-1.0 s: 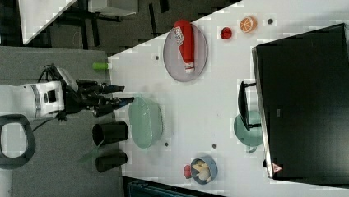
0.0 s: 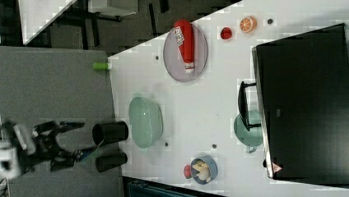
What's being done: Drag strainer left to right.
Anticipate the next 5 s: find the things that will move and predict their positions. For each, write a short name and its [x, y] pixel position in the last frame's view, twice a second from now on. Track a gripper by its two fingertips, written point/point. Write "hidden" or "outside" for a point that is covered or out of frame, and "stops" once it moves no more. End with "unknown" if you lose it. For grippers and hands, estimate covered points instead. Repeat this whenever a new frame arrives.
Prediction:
green oval strainer: [146, 122] [146, 122] [146, 122] [146, 122] [149, 121] [155, 119] [173, 118] [186, 117] [198, 116] [206, 116] [208, 117]
black robot gripper: [85, 125]/[97, 147] [116, 126]/[122, 146] [136, 121]/[139, 141] [147, 112]/[150, 134] [153, 108]/[156, 131] [158, 106]/[161, 130] [178, 104]/[181, 130] [194, 103]/[197, 129] [209, 101]/[212, 128] [215, 102]/[217, 129] [203, 110]/[208, 134]

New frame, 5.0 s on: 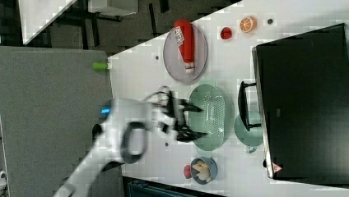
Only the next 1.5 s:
black robot gripper: [202, 110]/[207, 134] [154, 115]/[162, 139] [110, 120]/[122, 144] [115, 119]/[128, 143]

